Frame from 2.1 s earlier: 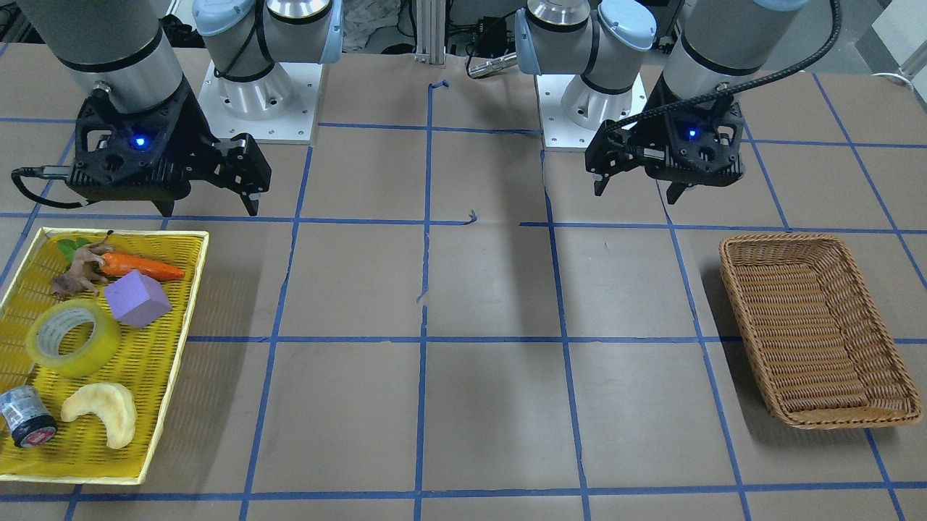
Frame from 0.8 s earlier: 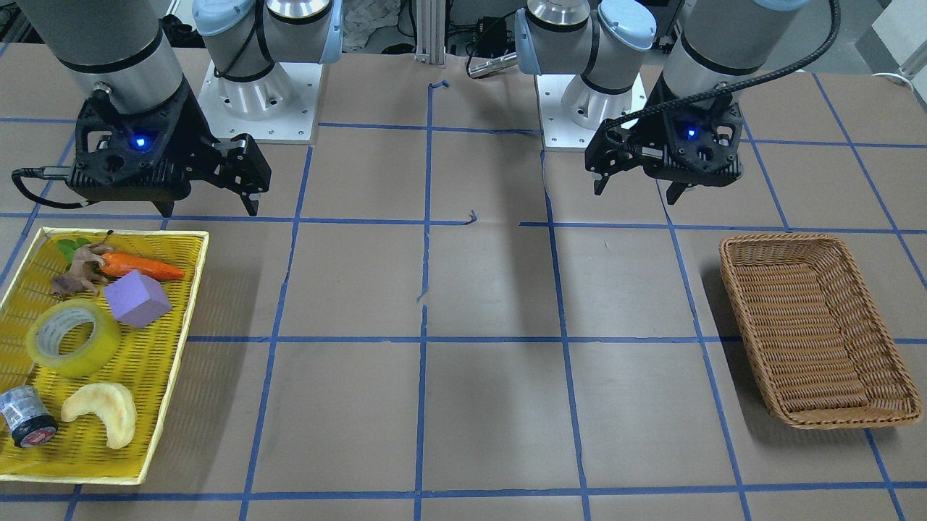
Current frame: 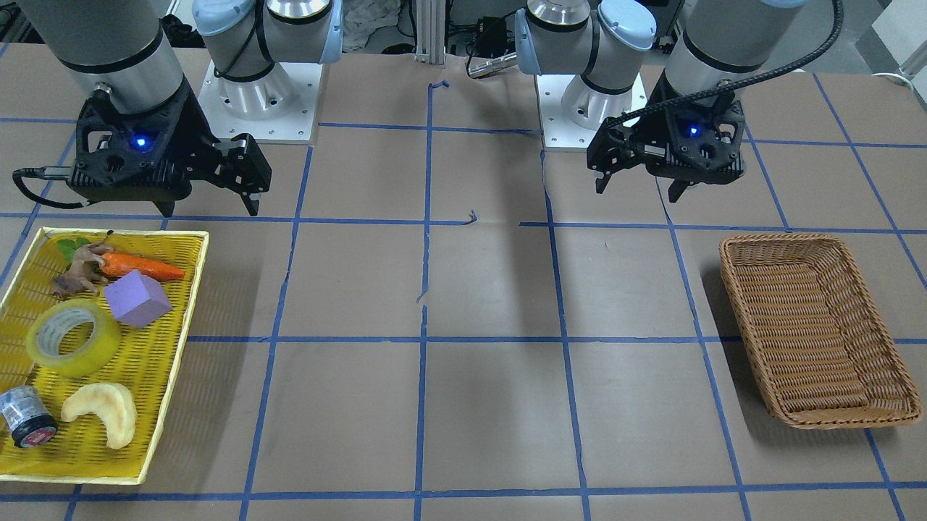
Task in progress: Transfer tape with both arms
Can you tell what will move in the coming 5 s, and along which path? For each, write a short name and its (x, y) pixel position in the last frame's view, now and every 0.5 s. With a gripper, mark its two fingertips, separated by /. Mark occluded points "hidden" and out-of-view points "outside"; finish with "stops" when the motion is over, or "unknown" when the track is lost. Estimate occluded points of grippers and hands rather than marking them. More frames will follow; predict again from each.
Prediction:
robot's right gripper: (253, 210)/(176, 211) (253, 210)/(176, 210) (253, 210)/(176, 211) (253, 210)/(176, 211) (244, 214)/(167, 215) (162, 249)/(85, 257) (67, 302)/outside (64, 335)/(9, 361) (62, 341)/(30, 356) (43, 344)/(29, 350) (32, 362)/(15, 370)

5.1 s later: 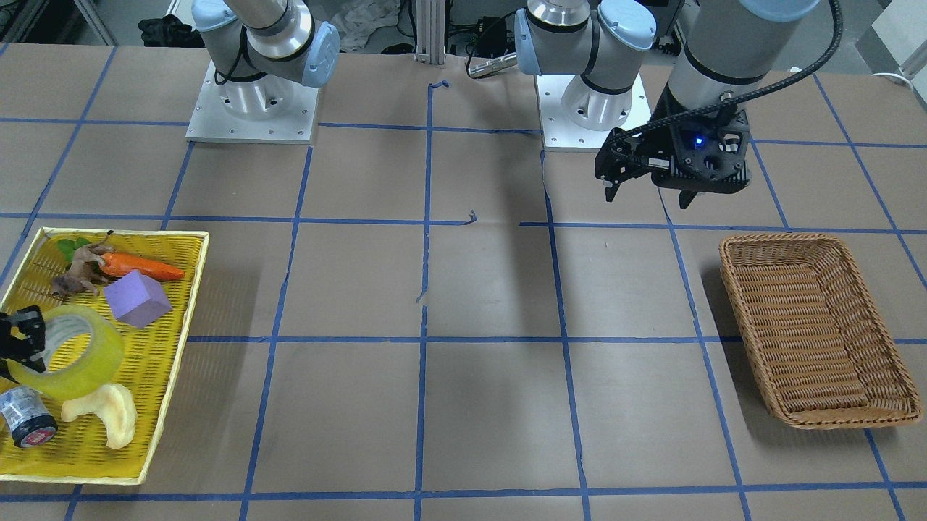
yellow tape roll: (67, 352) (259, 361) (395, 370) (407, 377) (414, 382) (414, 382) (414, 382) (414, 382) (414, 382) (410, 381) (406, 380)
robot's left gripper: (678, 203)/(611, 198) (685, 204)/(617, 199) (694, 207)/(626, 203) (695, 207)/(627, 204) (695, 211)/(628, 208) (692, 256)/(624, 254) (619, 333)/(553, 328) (516, 379)/(457, 371) (470, 390)/(416, 384) (457, 387)/(405, 383) (445, 384)/(419, 382)
robot's right gripper: (47, 365)/(31, 373) (252, 380)/(238, 386) (376, 374)/(363, 378) (395, 382)/(382, 386) (409, 380)/(370, 393) (377, 345)/(310, 360) (271, 273)/(191, 278) (255, 231)/(174, 234) (257, 224)/(176, 228) stops

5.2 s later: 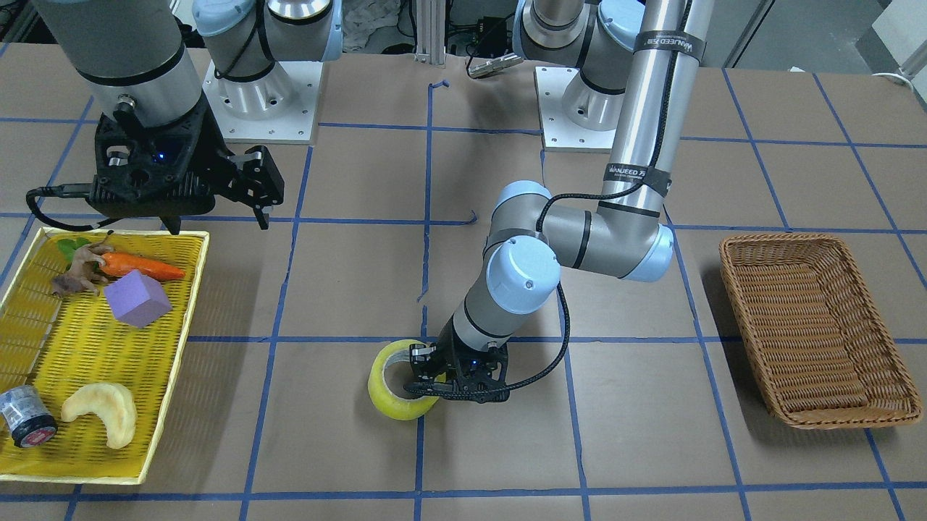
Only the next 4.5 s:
yellow tape roll: (404, 379) (547, 362) (689, 345) (832, 329) (828, 326) (814, 326) stops
robot's left gripper: (441, 382)/(427, 381) (504, 385)/(489, 386) (726, 364)/(710, 364) (873, 331)/(860, 330) (864, 322)/(852, 322) (857, 315)/(836, 316) (871, 291)/(818, 296) (802, 259)/(737, 261) (714, 234)/(642, 230) (670, 229)/(599, 223)

